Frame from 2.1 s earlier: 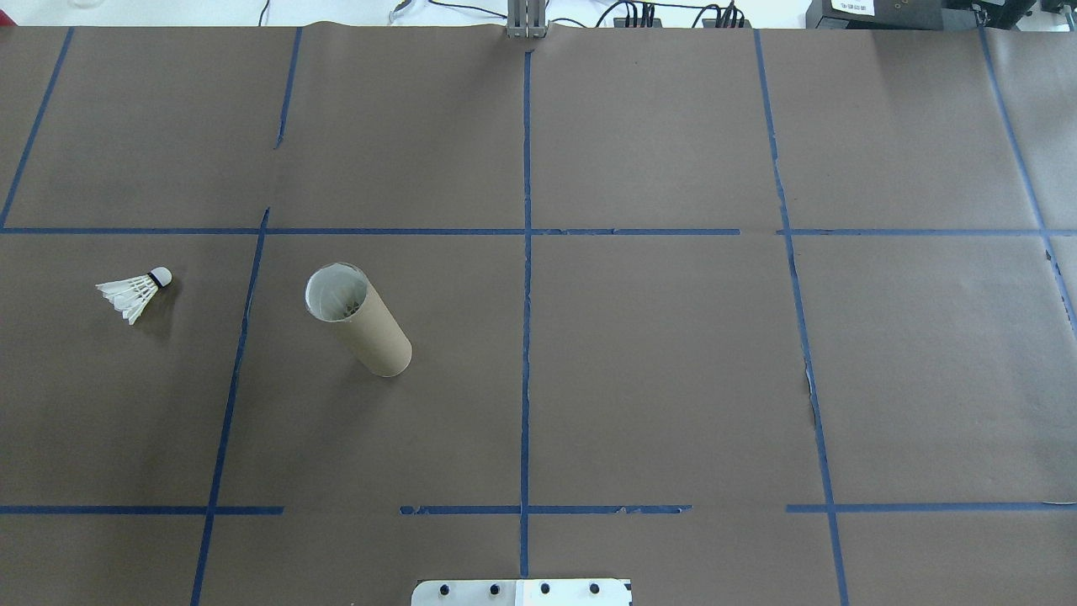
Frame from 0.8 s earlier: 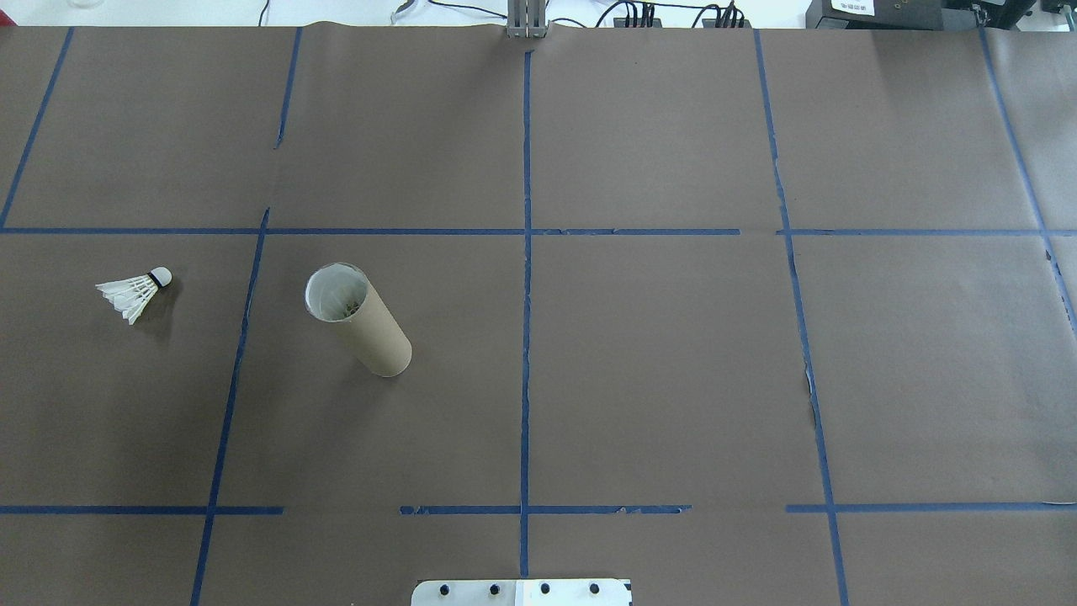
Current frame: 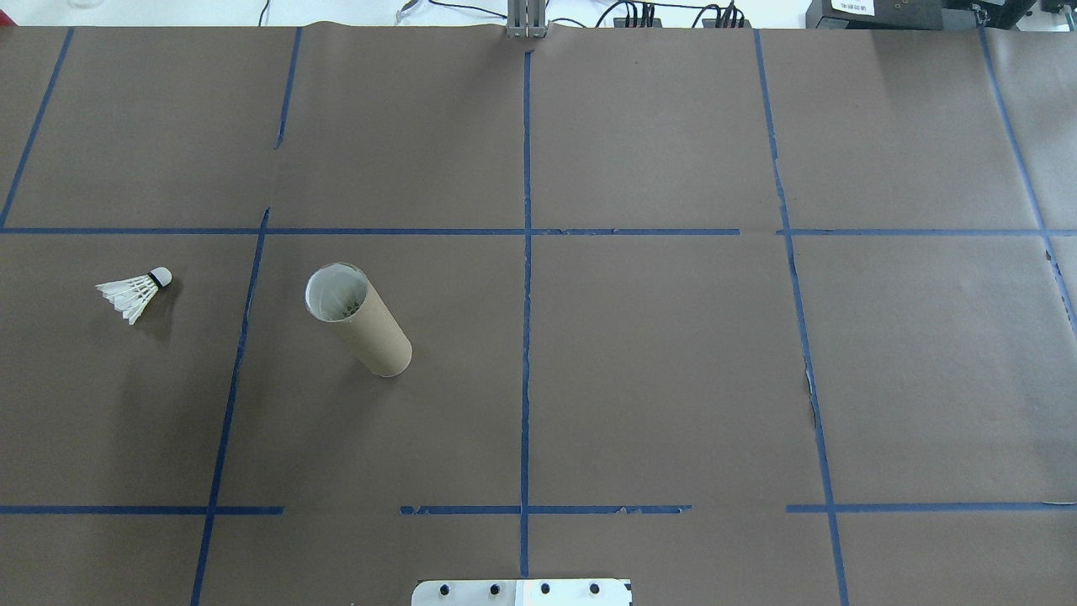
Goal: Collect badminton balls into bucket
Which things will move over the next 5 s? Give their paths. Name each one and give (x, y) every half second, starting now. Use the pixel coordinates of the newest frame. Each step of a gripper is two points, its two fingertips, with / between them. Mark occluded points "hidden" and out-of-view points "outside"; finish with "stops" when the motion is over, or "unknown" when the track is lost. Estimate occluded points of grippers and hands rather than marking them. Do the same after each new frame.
white badminton shuttlecock: (135, 293) (135, 293) (135, 293) (135, 293) (135, 293) (135, 293) (137, 295) (138, 300) (138, 291) (127, 268) (76, 232)
black robot gripper: outside (24, 244)/(0, 283) (52, 247)/(9, 286) (104, 262)/(69, 308) (121, 265)/(87, 310) (150, 262)/(114, 301) (150, 276)/(130, 298) (152, 288)/(143, 296) (153, 277)/(146, 284) (143, 257)/(136, 264) (90, 224)/(85, 230)

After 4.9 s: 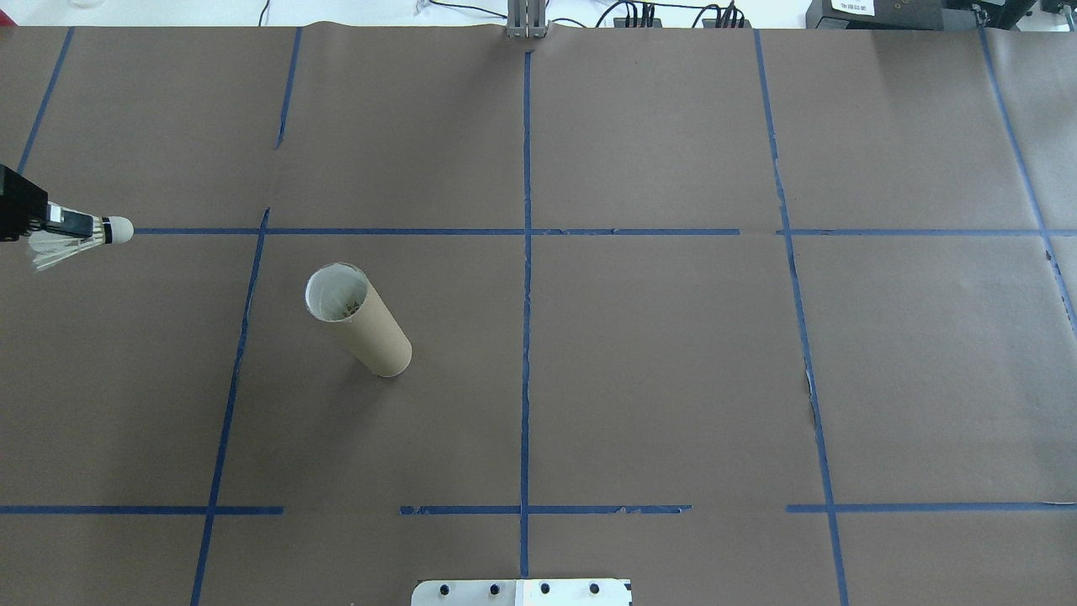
white badminton shuttlecock: (77, 234) (62, 211) (79, 162) (122, 127) (196, 181) (268, 219) (310, 236) (330, 258) (335, 275) (338, 287) (340, 295)
black robot gripper: (91, 226)/(86, 232) (82, 210)/(78, 215) (103, 162)/(100, 167) (157, 122)/(150, 127) (238, 185)/(229, 186) (304, 227)/(295, 226) (335, 245)/(327, 243) (351, 268)/(342, 264) (354, 284)/(344, 280) (360, 294)/(333, 278) (369, 280)/(298, 250)

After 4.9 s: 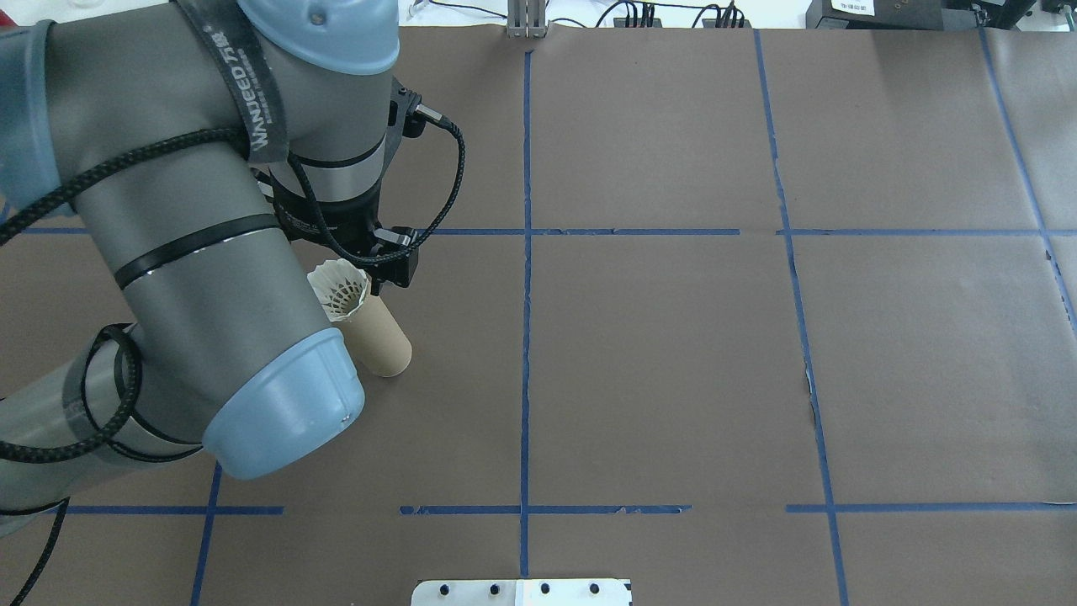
black robot gripper: (377, 291)/(310, 263) (304, 187)/(201, 148) (190, 98)/(91, 54) outside outside outside outside outside outside outside outside

